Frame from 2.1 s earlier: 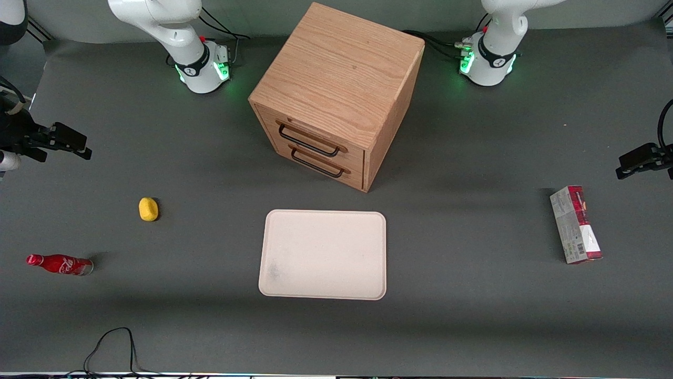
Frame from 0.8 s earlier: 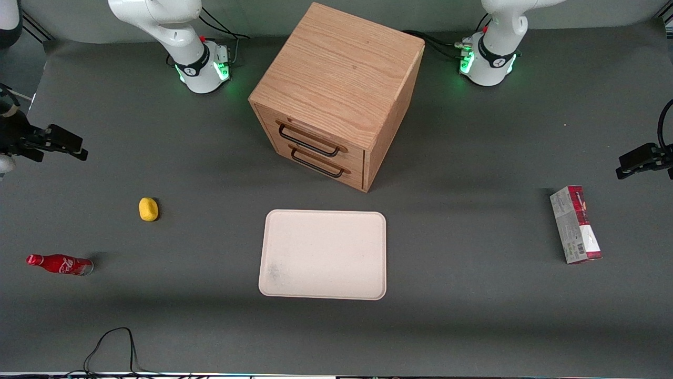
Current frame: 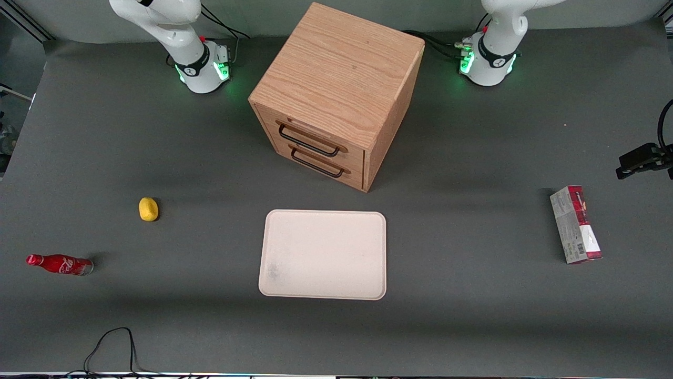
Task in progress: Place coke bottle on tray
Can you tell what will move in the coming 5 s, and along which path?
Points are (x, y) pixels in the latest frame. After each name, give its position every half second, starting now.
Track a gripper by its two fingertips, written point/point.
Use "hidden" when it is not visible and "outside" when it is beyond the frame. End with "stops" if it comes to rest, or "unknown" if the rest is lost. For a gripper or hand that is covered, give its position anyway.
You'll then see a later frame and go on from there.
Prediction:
red coke bottle: (61, 264) (61, 264) (61, 264) (61, 264) (61, 264) (61, 264) (61, 264) (60, 264) (57, 265) (44, 258) (21, 242)
gripper: outside outside outside outside outside/(21, 253) (14, 258)/(46, 255) (26, 262)/(57, 259) (32, 262)/(52, 260) (38, 262)/(49, 261) (28, 260)/(40, 258) outside

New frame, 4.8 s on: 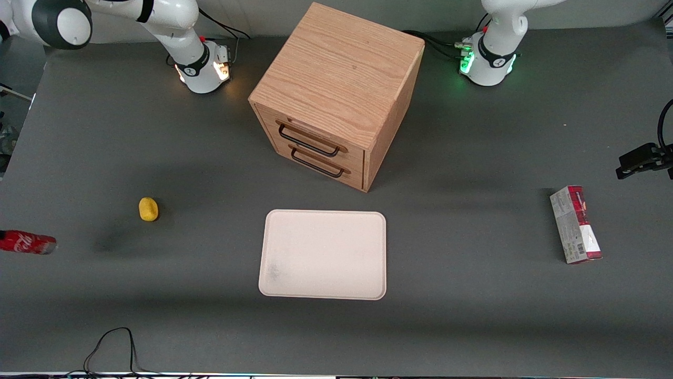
red coke bottle: (21, 242) hidden hidden (115, 211) (210, 197) (244, 202) (258, 240) (267, 253) stops
gripper: outside/(1, 235) outside outside (94, 200)/(110, 198) (190, 181)/(205, 181) (223, 191)/(237, 191) (247, 233)/(259, 234) (254, 247)/(266, 248) (258, 253)/(269, 254) (254, 254)/(273, 255) (235, 243)/(269, 246)

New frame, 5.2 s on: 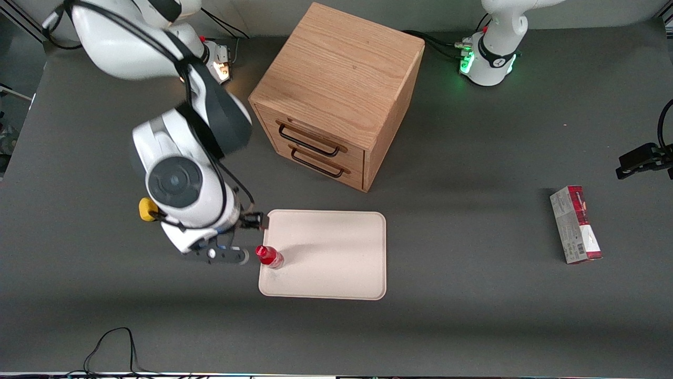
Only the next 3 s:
gripper: (222, 225)/(259, 227) (185, 156)/(229, 160) (127, 143)/(171, 145) (70, 158)/(112, 161) (49, 160)/(91, 160) (40, 157)/(82, 157) (42, 155)/(83, 154)

